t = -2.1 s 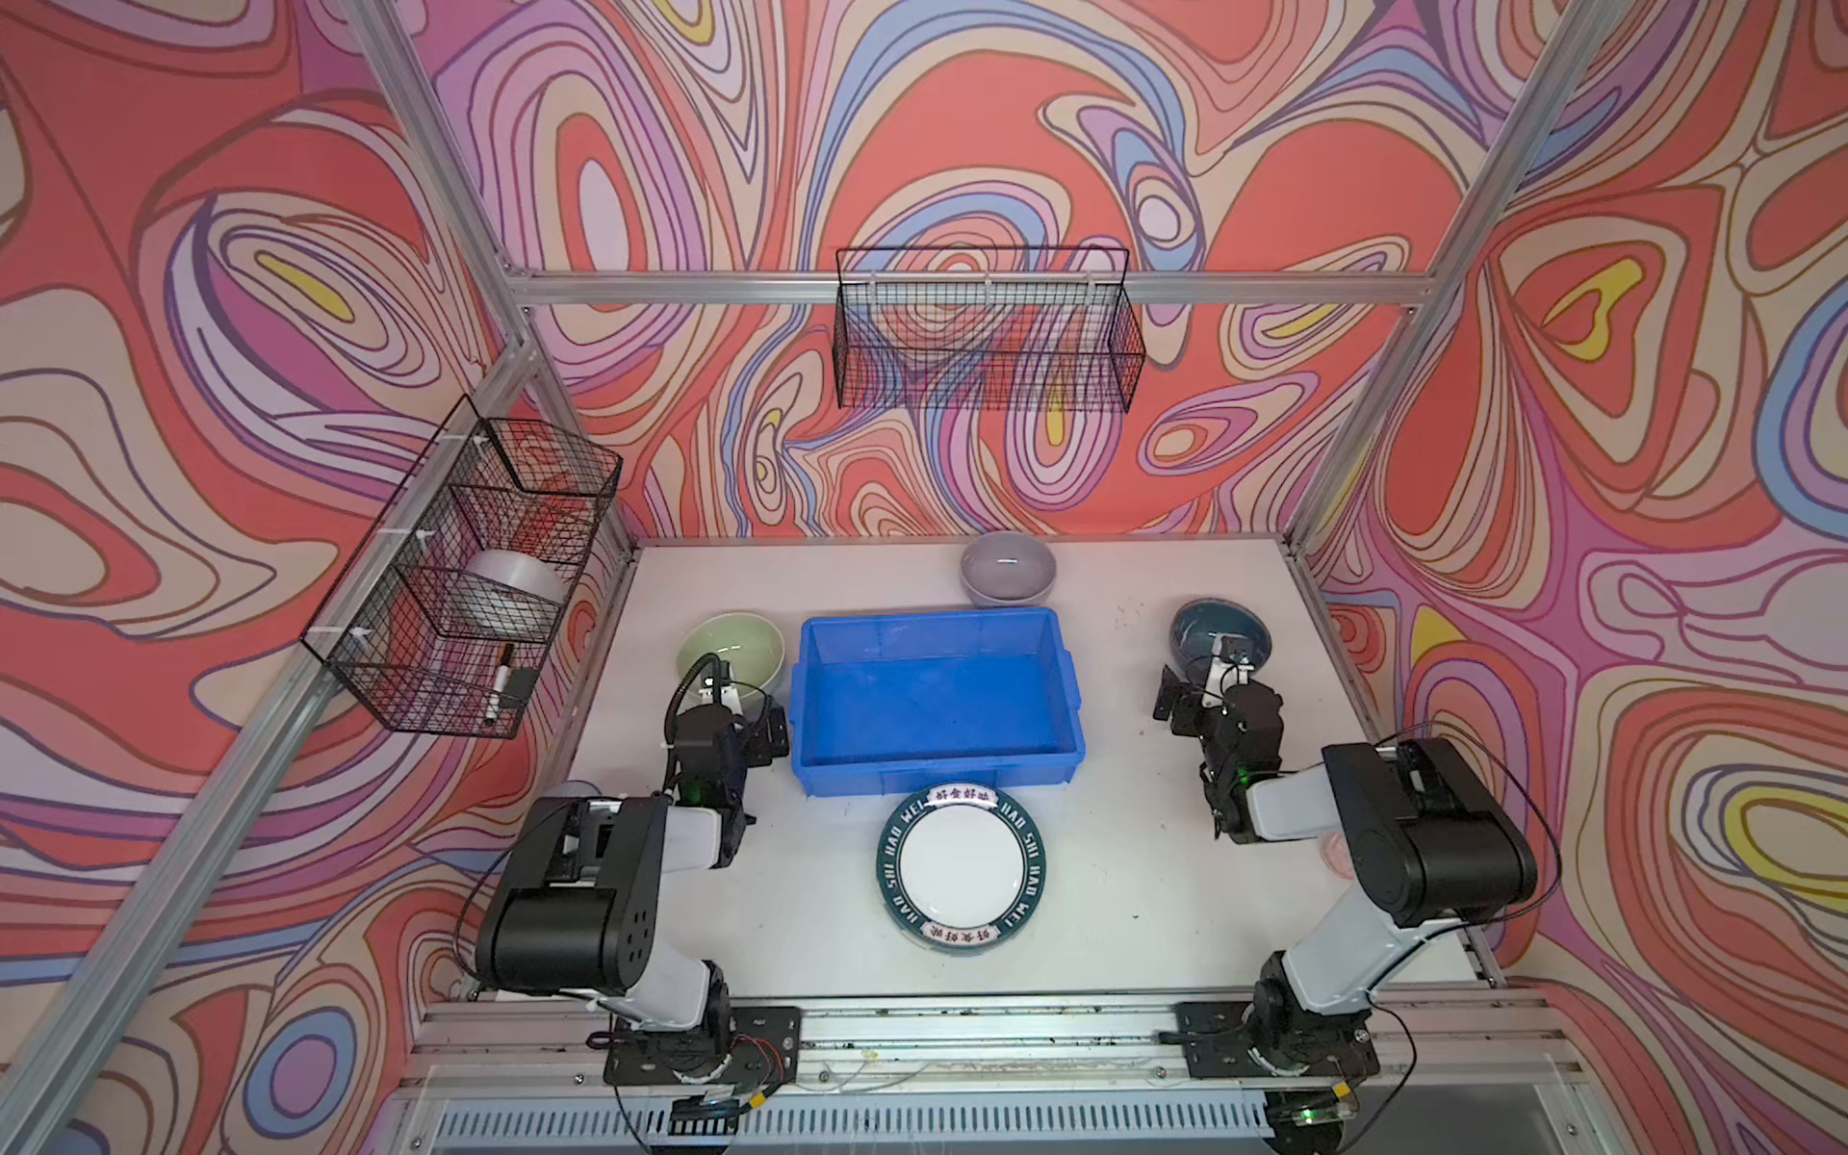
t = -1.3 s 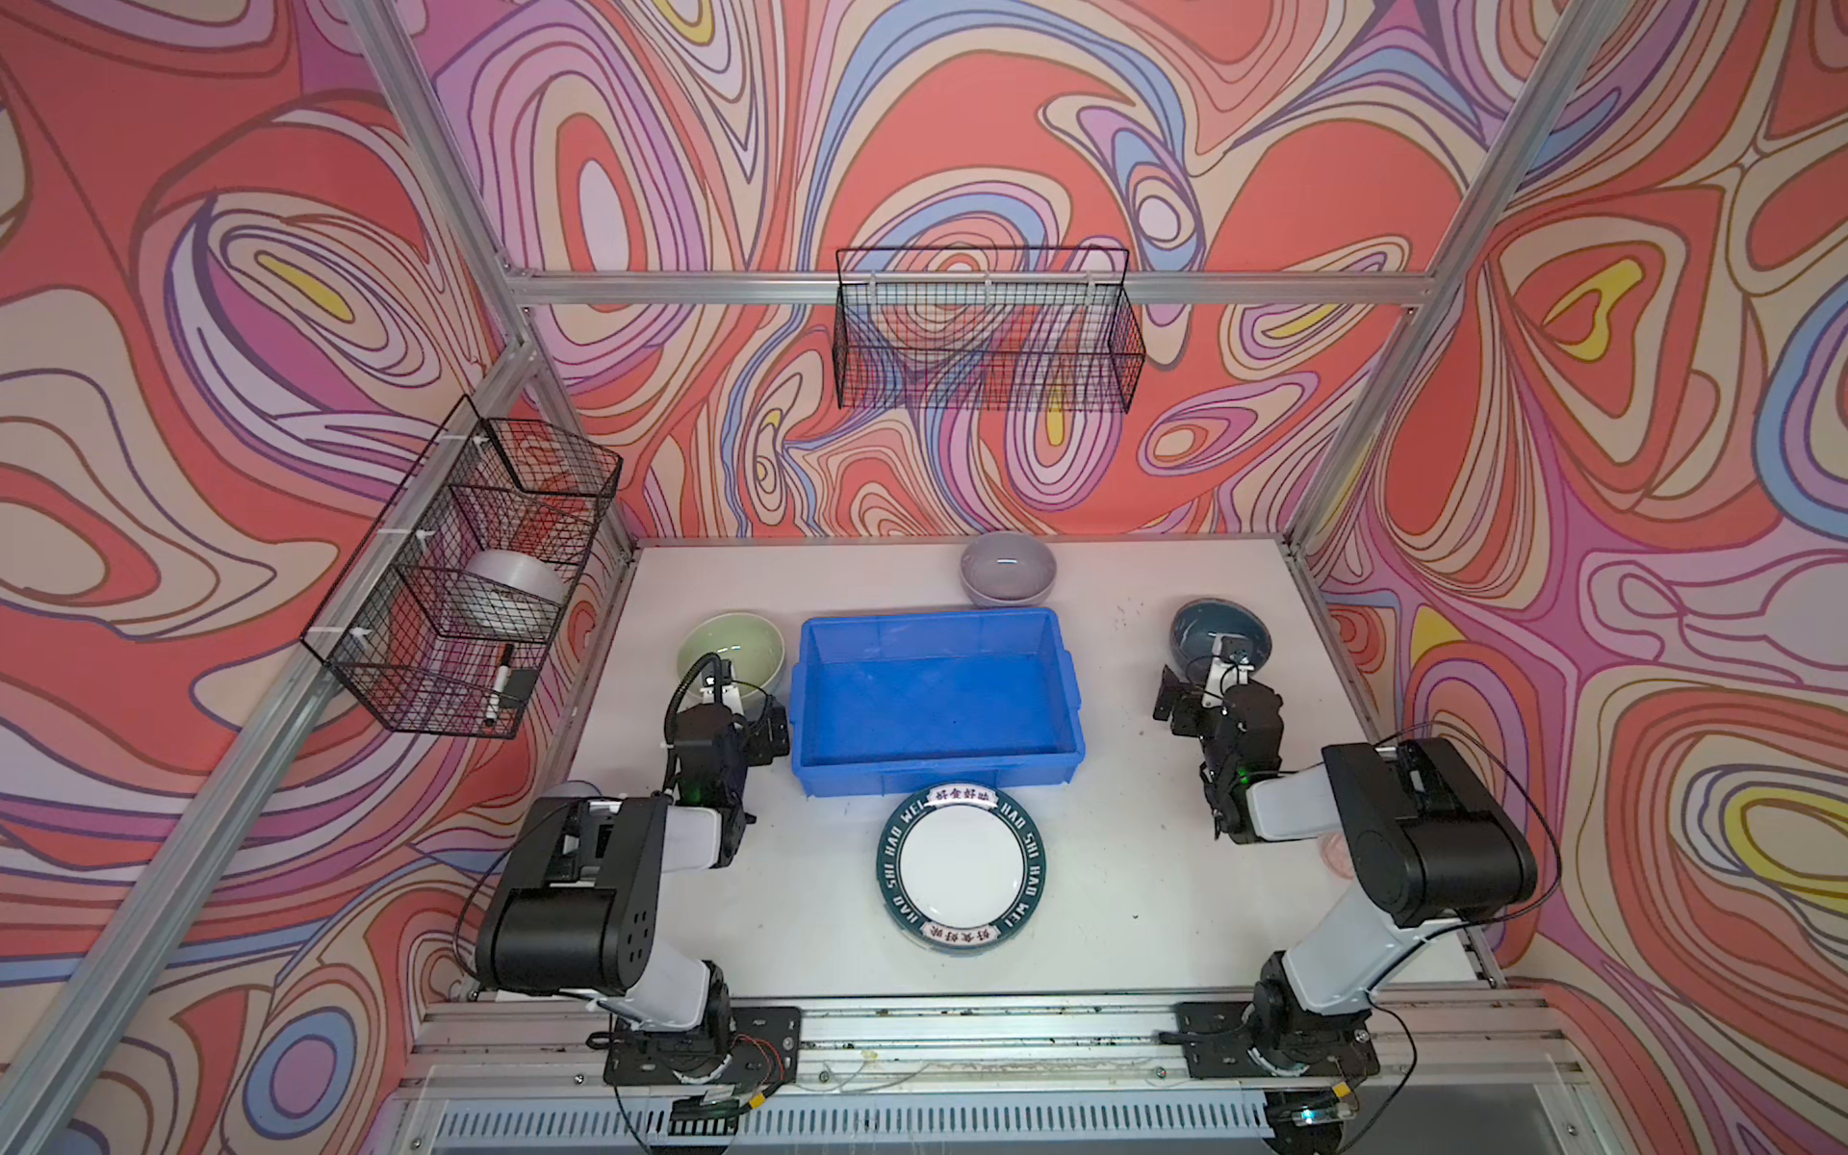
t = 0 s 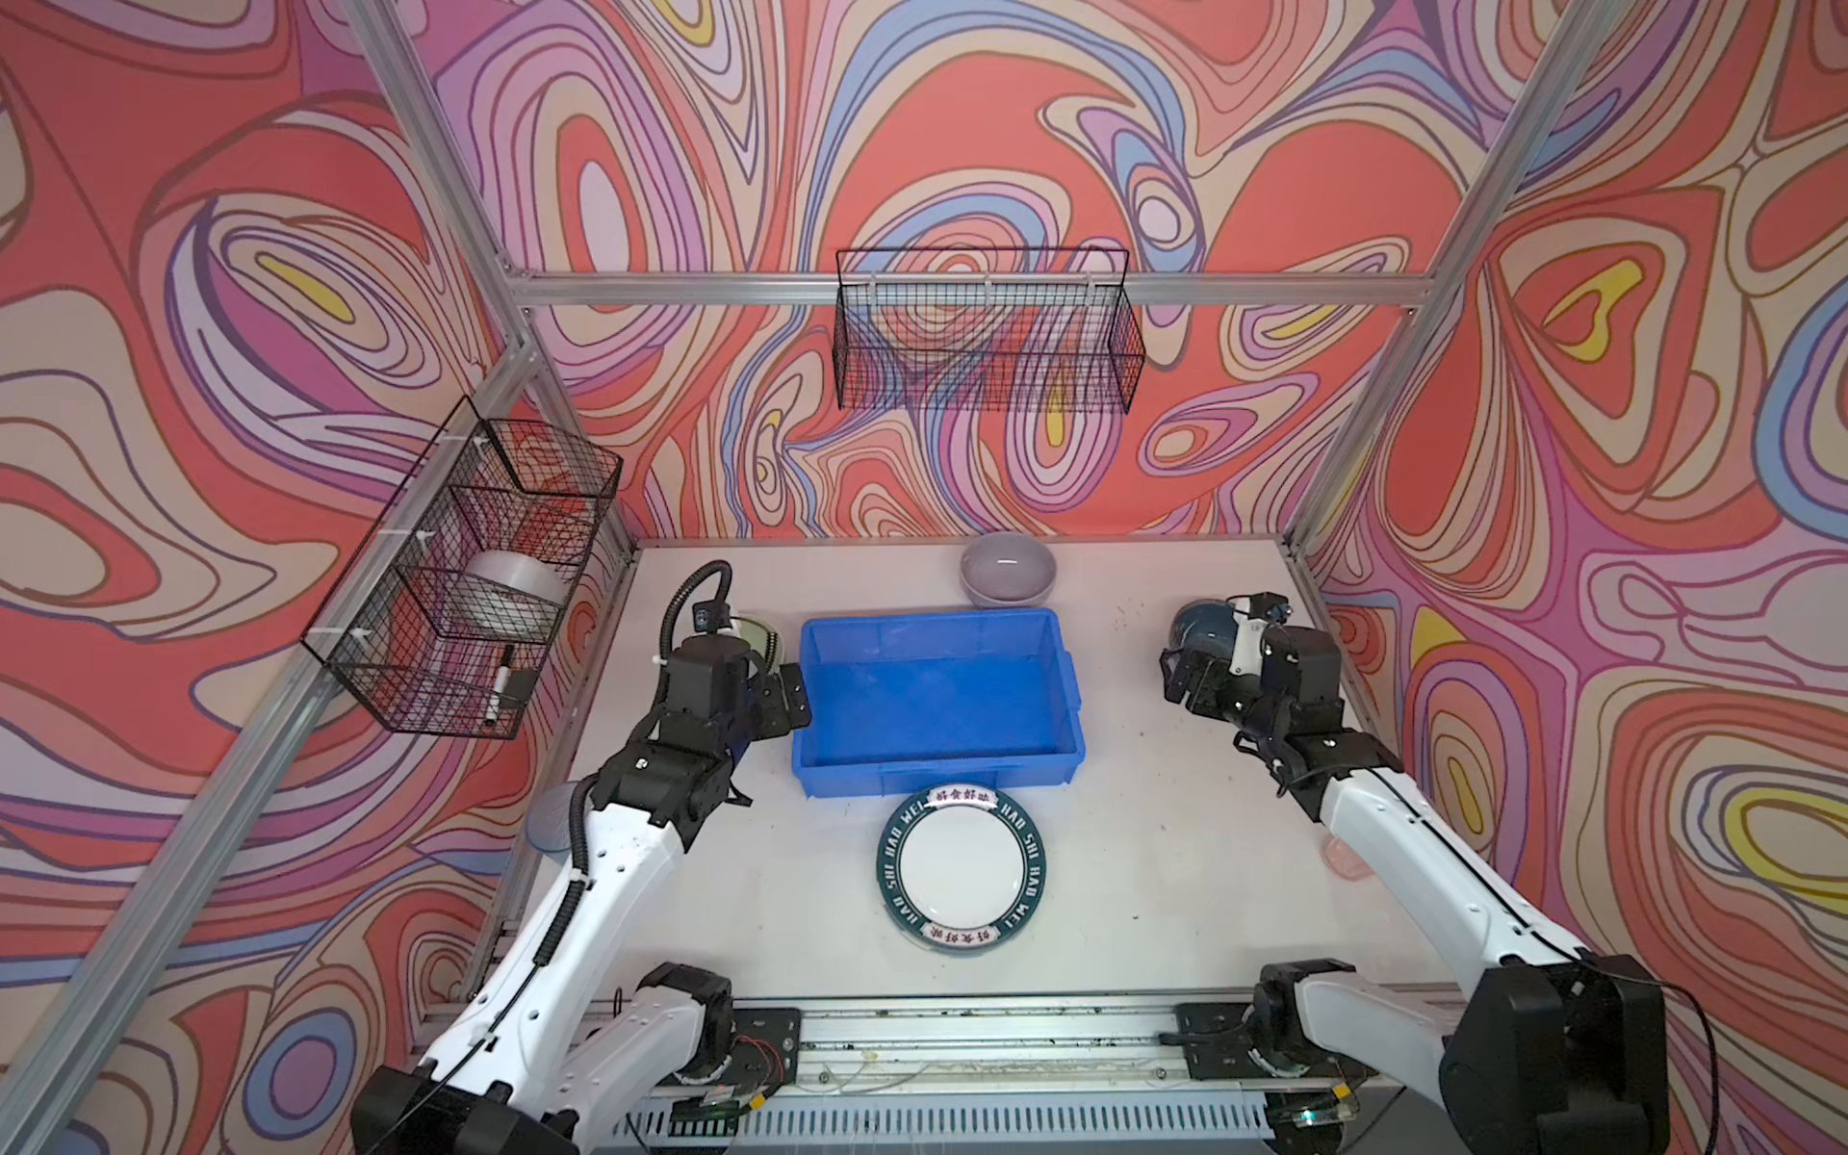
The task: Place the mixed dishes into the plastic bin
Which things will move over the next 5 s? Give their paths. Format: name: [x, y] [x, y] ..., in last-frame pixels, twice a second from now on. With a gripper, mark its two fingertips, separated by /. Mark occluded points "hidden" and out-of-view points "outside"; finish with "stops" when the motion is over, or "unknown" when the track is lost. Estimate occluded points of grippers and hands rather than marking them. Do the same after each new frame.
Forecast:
white plate with dark green lettered rim: [962, 866] [962, 866] [962, 866] [962, 866] [962, 866] [966, 867] [970, 869] [972, 869] [979, 871] [989, 874] [999, 878]
robot's left gripper: [724, 688]/[797, 675] [812, 829]/[857, 826] [856, 886]/[883, 886] [863, 885]/[879, 884] [868, 883]/[881, 882] [876, 877]/[888, 876] [887, 868]/[889, 868] [890, 867]/[890, 867] [889, 867]/[889, 867] [885, 862]/[888, 862] [820, 818]/[863, 816]
robot's right gripper: [1162, 656]/[1219, 671] [1090, 736]/[1135, 742] [1064, 814]/[1095, 815] [1038, 852]/[1063, 852] [1033, 850]/[1054, 850] [1031, 847]/[1051, 848] [1031, 846]/[1048, 848] [1029, 840]/[1044, 842] [1026, 843]/[1036, 844] [1038, 849]/[1041, 850] [1058, 840]/[1061, 840]

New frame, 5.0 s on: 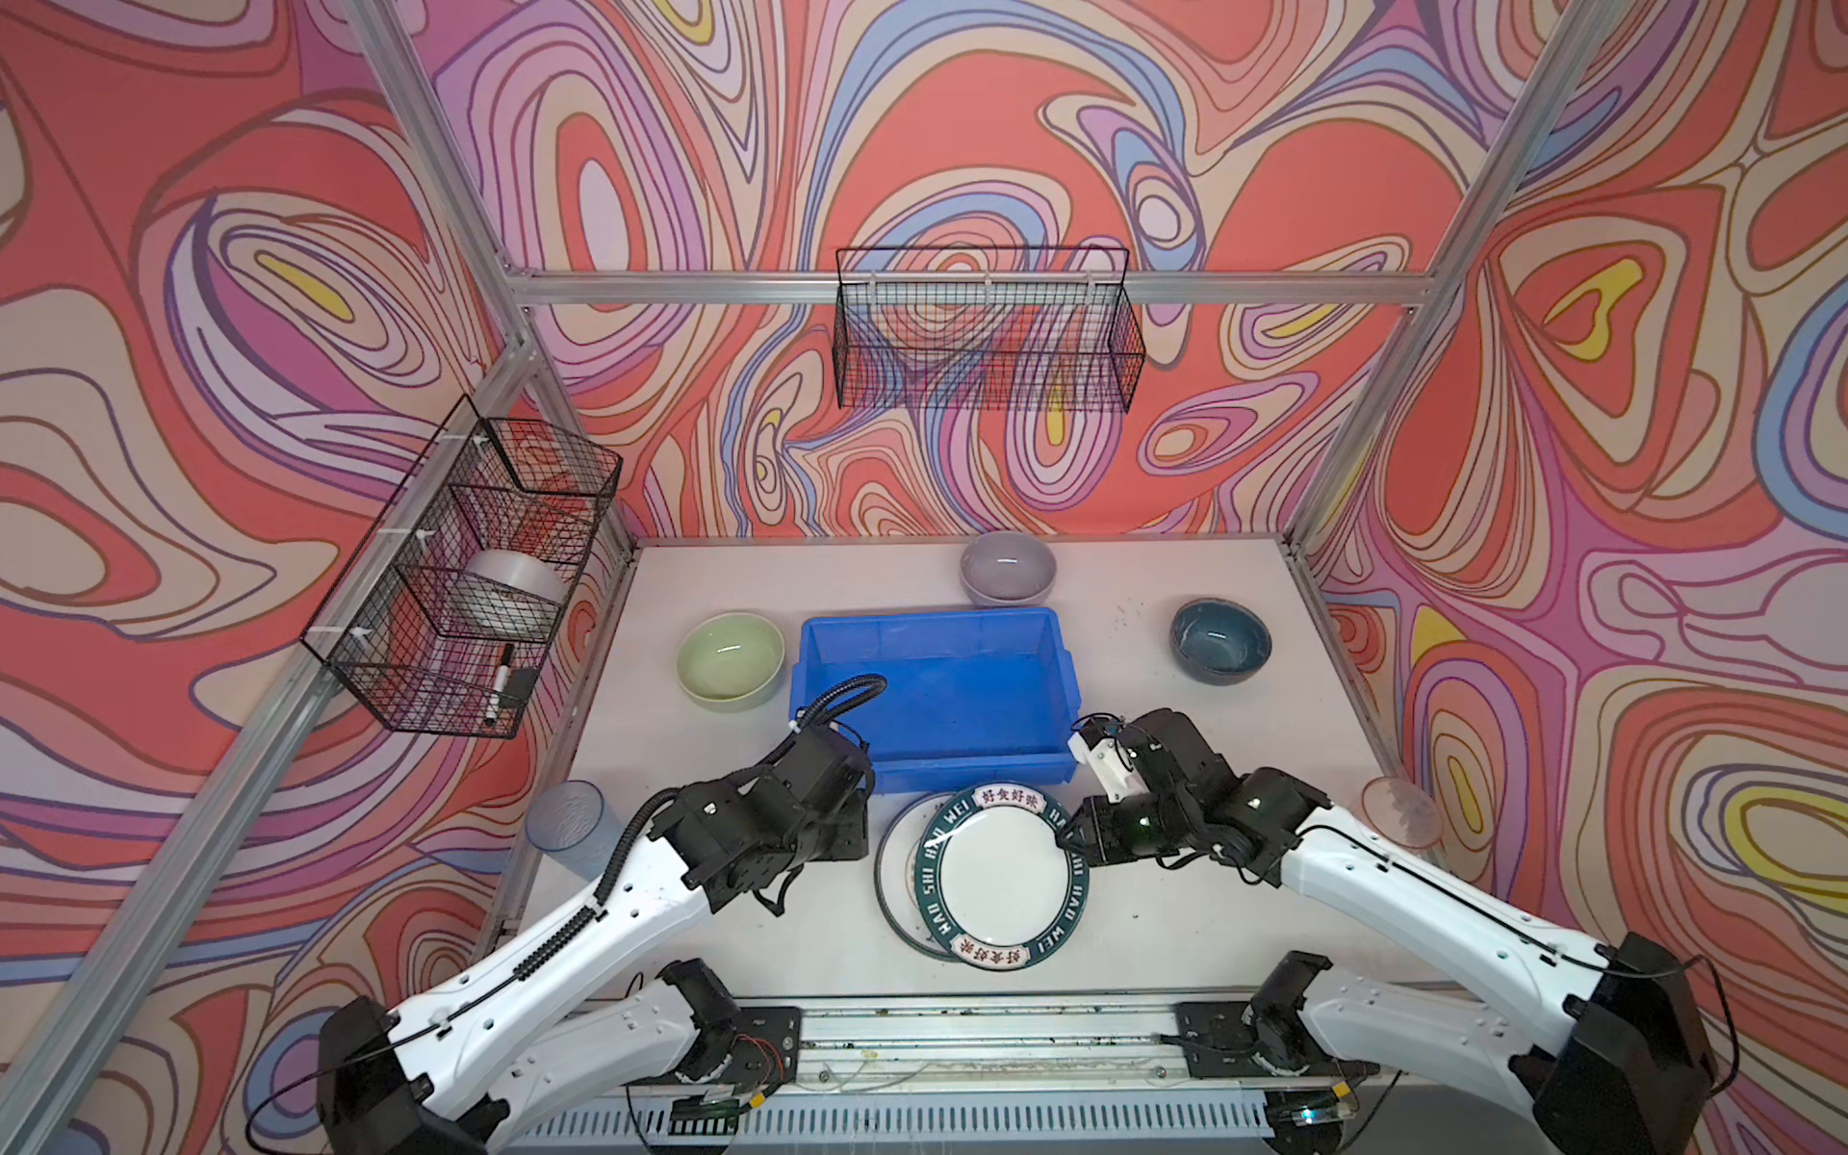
white plate with dark green lettered rim: [999, 878] [964, 785] [936, 694] [907, 680] [898, 702] [891, 712] stops
robot's left gripper: [820, 818]/[863, 816] [764, 777]/[801, 768] [780, 746]/[811, 737] [791, 748]/[815, 741] [798, 749]/[816, 744] [804, 750]/[824, 745] [811, 752]/[834, 745] [811, 750]/[840, 741] [812, 750]/[844, 740] [844, 786]/[874, 783] [863, 860]/[890, 860]
robot's right gripper: [1058, 840]/[1061, 840] [1026, 747]/[1029, 746] [987, 657]/[989, 657] [957, 660]/[961, 660] [944, 681]/[947, 682] [934, 690]/[943, 691] [932, 693]/[953, 697] [938, 696]/[971, 699] [962, 672]/[999, 671] [1014, 747]/[1047, 744] [1032, 833]/[1062, 831]

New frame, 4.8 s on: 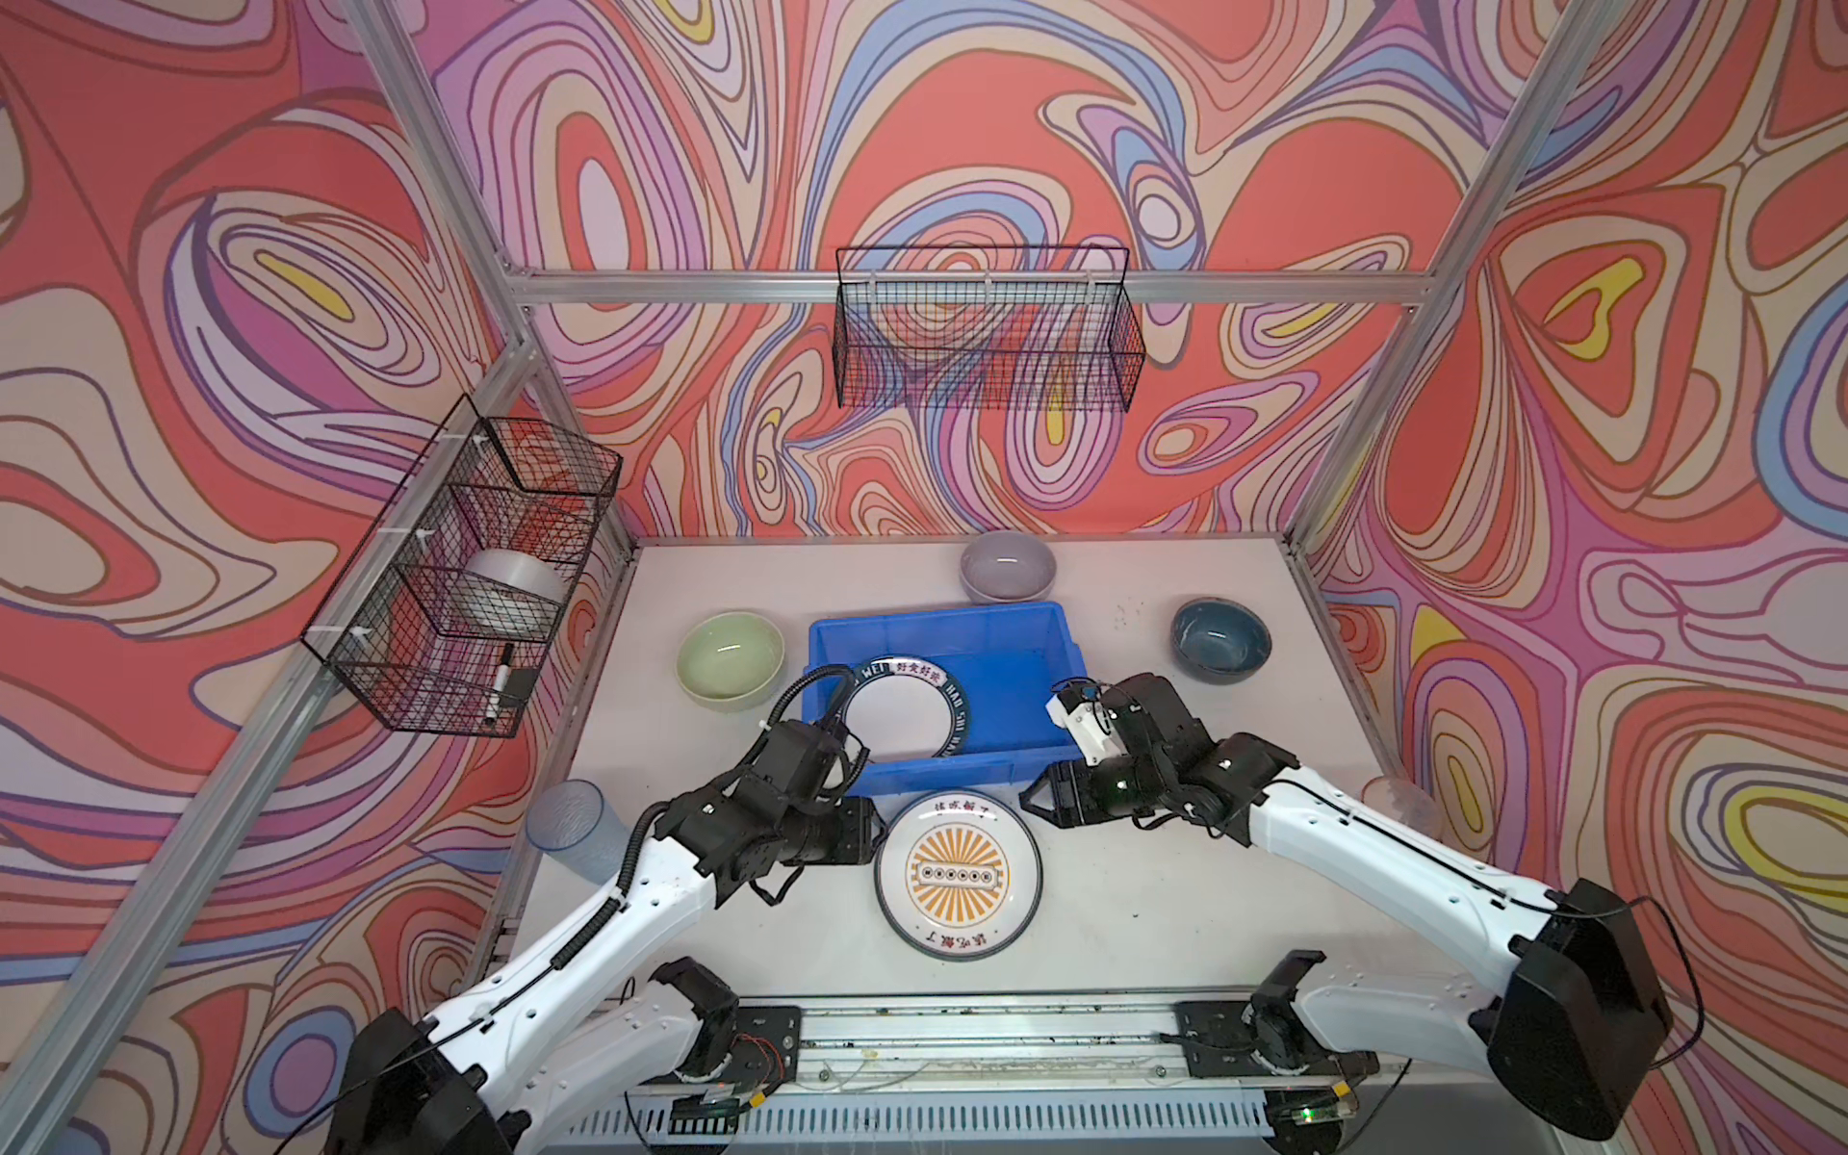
white plate with orange sunburst: [959, 875] [959, 875] [959, 875] [957, 875] [956, 875] [959, 871] [964, 869] [971, 869] [985, 871] [994, 827] [994, 758]
robot's left gripper: [858, 835]/[886, 834] [862, 880]/[884, 880] [872, 885]/[889, 886] [873, 885]/[887, 885] [875, 884]/[885, 884] [876, 881]/[886, 881] [883, 872]/[893, 871] [881, 870]/[897, 870] [872, 865]/[894, 864] [844, 851]/[884, 849] [799, 790]/[841, 783]
robot's right gripper: [1023, 804]/[1054, 799] [1037, 858]/[1062, 858] [1028, 864]/[1046, 866] [1023, 862]/[1039, 864] [1023, 863]/[1037, 867] [1017, 855]/[1030, 859] [1019, 862]/[1028, 865] [1032, 860]/[1035, 861] [1051, 865]/[1054, 866] [1061, 844]/[1065, 844] [1065, 756]/[1068, 756]

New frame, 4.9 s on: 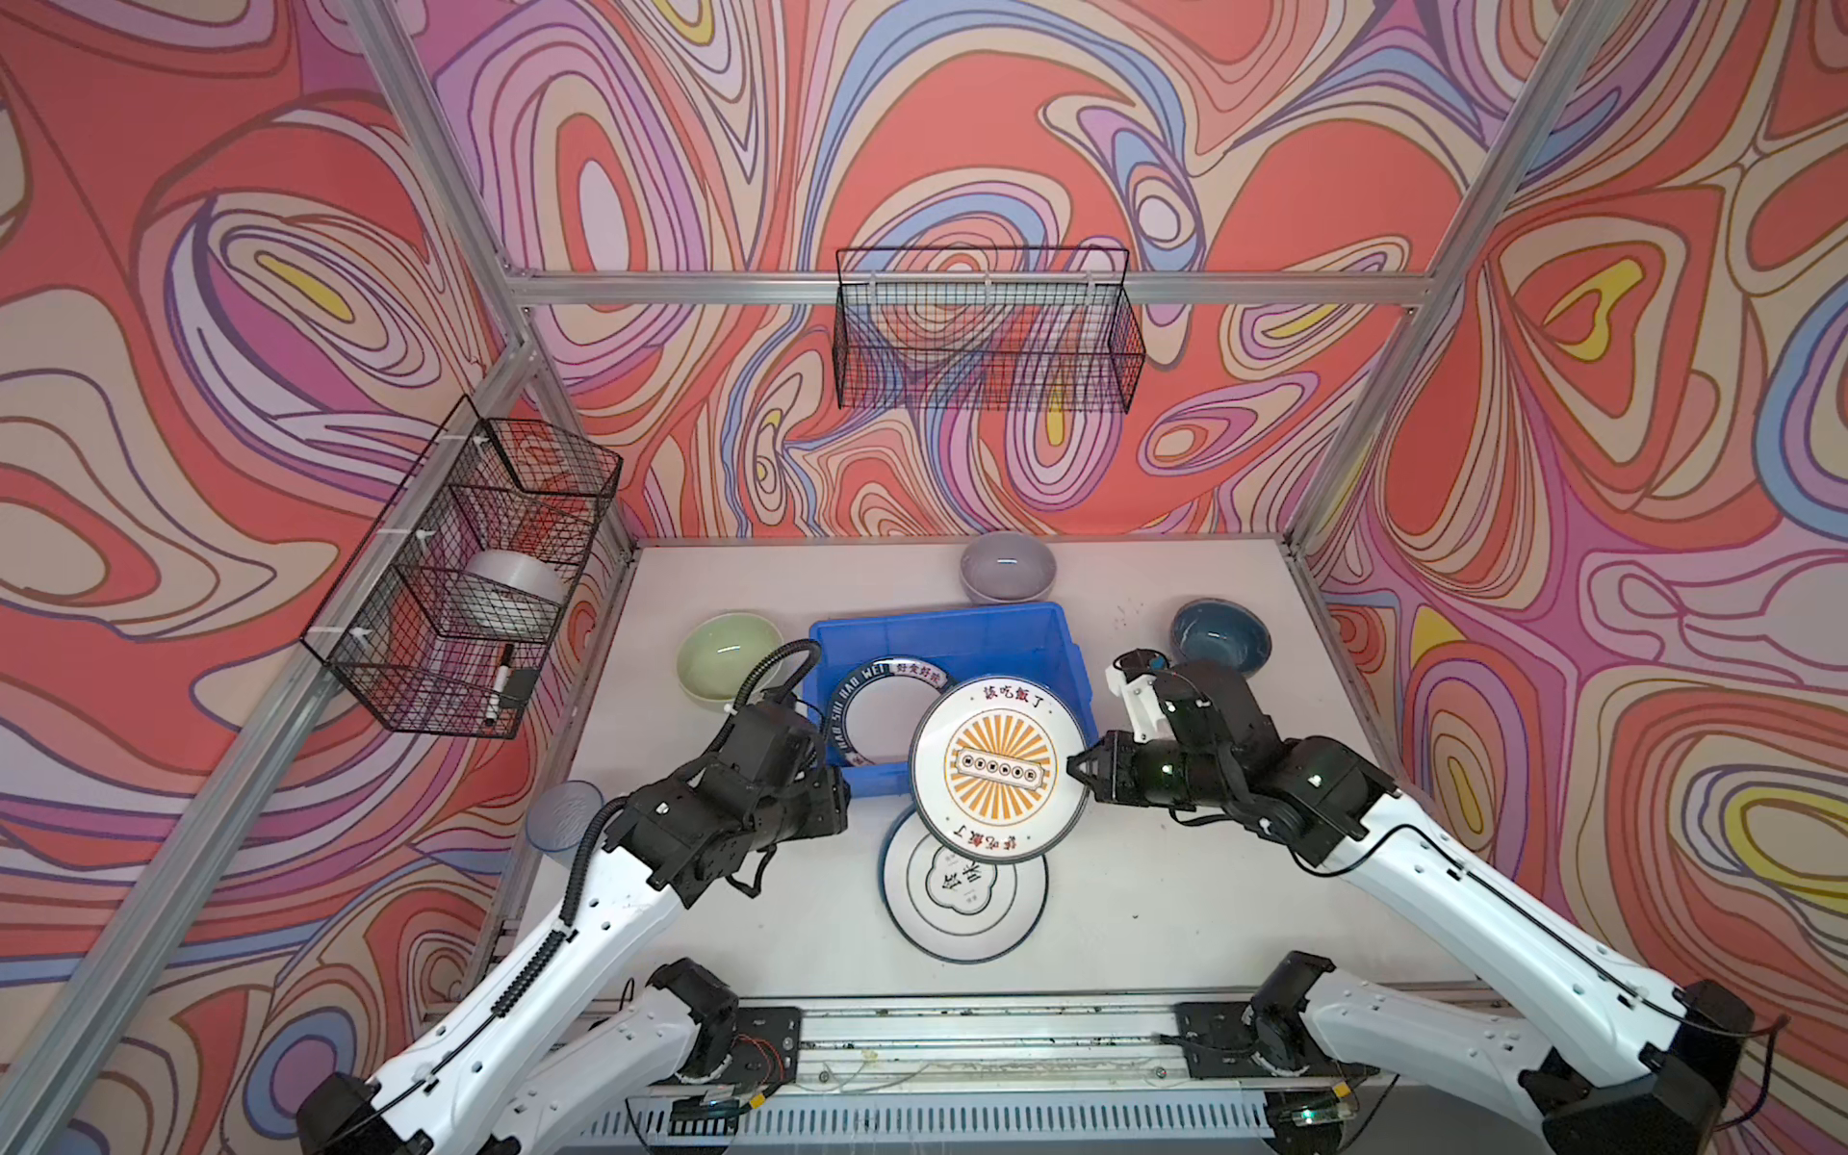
white plate with orange sunburst: [999, 768] [965, 698] [933, 687] [915, 695] [907, 699] [907, 705] stops
robot's left gripper: [805, 797]/[847, 791] [786, 763]/[818, 756] [795, 753]/[822, 747] [808, 751]/[831, 746] [811, 755]/[831, 750] [813, 755]/[832, 750] [815, 756]/[835, 751] [815, 756]/[835, 751] [818, 755]/[838, 749] [809, 756]/[837, 750] [816, 777]/[848, 772]
robot's right gripper: [1069, 765]/[1072, 766] [1022, 692]/[1025, 693] [984, 672]/[987, 673] [967, 697]/[970, 698] [957, 699]/[960, 699] [948, 706]/[962, 709] [951, 706]/[972, 710] [945, 706]/[972, 709] [939, 713]/[974, 712] [951, 697]/[991, 694] [983, 734]/[1022, 729]

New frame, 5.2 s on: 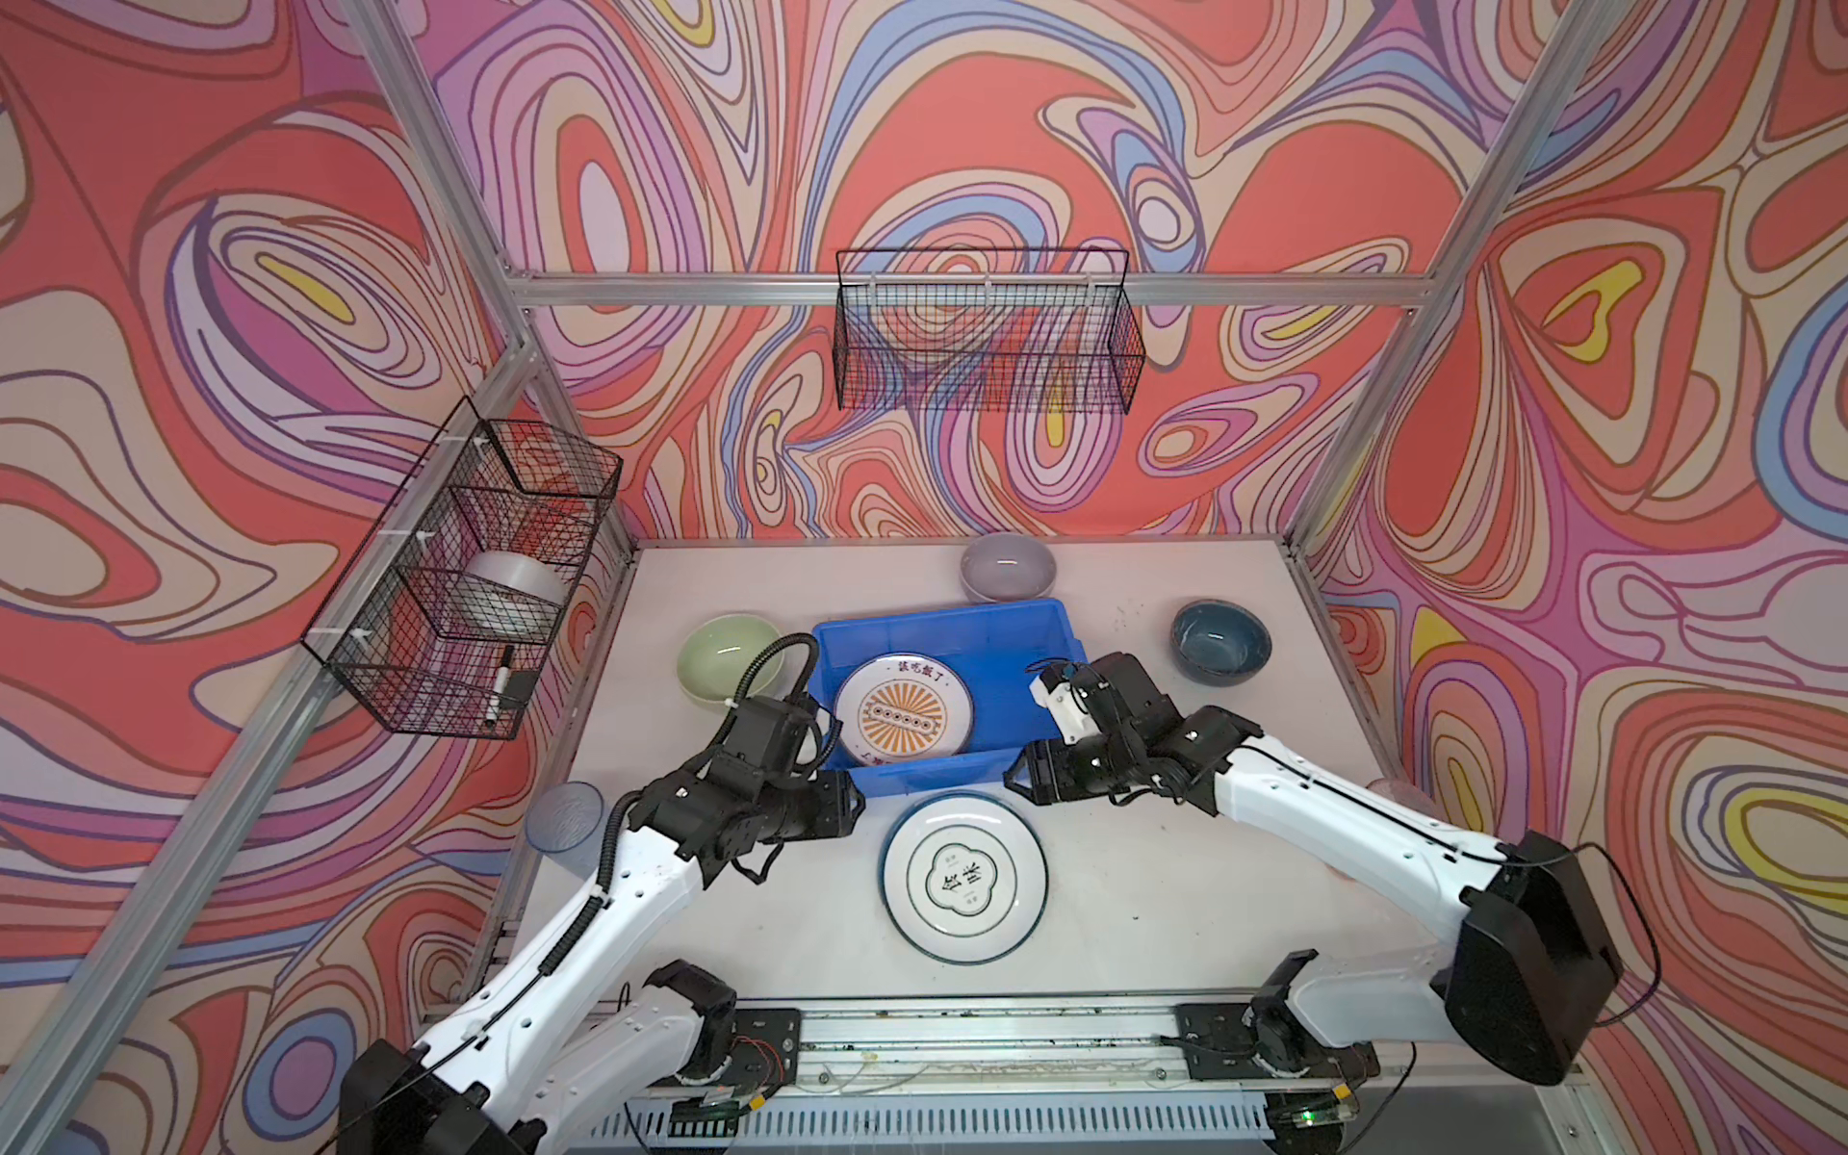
white plate with thin dark rim and central emblem: [964, 878] [964, 878] [964, 878] [964, 878] [965, 879] [967, 883] [967, 886] [981, 892] [998, 879] [979, 804] [963, 748]
robot's left gripper: [833, 806]/[864, 803] [868, 856]/[892, 857] [874, 869]/[891, 870] [876, 879]/[890, 880] [882, 879]/[892, 880] [887, 878]/[895, 878] [888, 881]/[897, 882] [888, 867]/[913, 869] [837, 818]/[874, 817] [793, 783]/[830, 774] [798, 760]/[828, 752]
robot's right gripper: [1006, 781]/[1044, 776] [1037, 845]/[1067, 842] [1034, 856]/[1057, 854] [1036, 865]/[1053, 865] [1031, 864]/[1045, 865] [1024, 866]/[1034, 868] [1023, 864]/[1026, 865] [1037, 867]/[1039, 867] [1051, 851]/[1054, 851] [1030, 786]/[1033, 786] [1024, 700]/[1026, 701]

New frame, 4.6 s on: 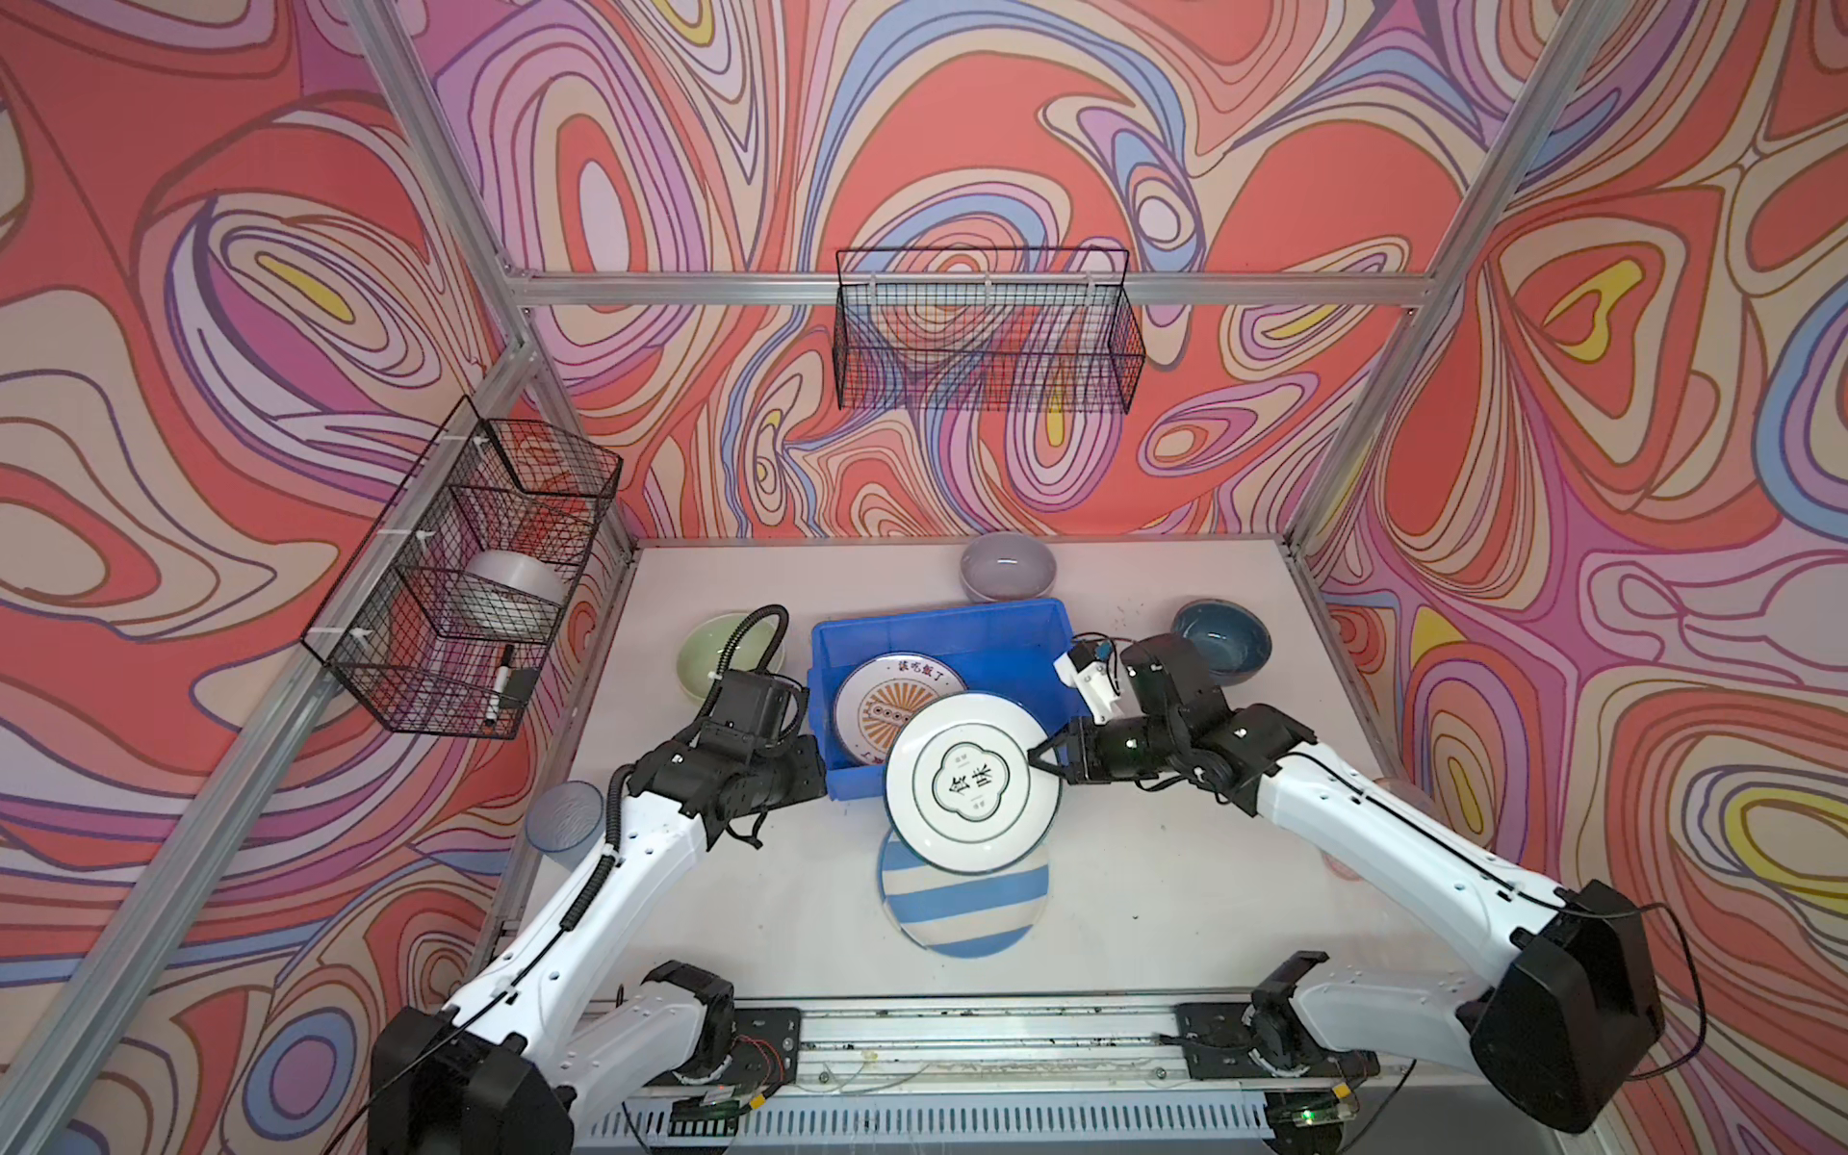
white plate with thin dark rim and central emblem: [973, 783] [960, 735] [947, 688] [933, 692] [927, 698] [921, 705] stops
robot's left gripper: [788, 777]/[823, 767] [800, 759]/[829, 751] [814, 760]/[835, 755] [822, 758]/[836, 754] [828, 759]/[839, 756] [829, 758]/[838, 756] [828, 761]/[837, 759] [830, 762]/[839, 760] [831, 762]/[839, 760] [825, 755]/[853, 749] [828, 790]/[857, 786]
robot's right gripper: [1030, 757]/[1032, 757] [1020, 688]/[1023, 688] [1000, 665]/[1002, 666] [985, 684]/[987, 685] [969, 693]/[974, 695] [959, 690]/[976, 695] [966, 694]/[993, 698] [966, 695]/[993, 699] [955, 703]/[983, 706] [974, 692]/[1006, 694] [1013, 705]/[1045, 705]

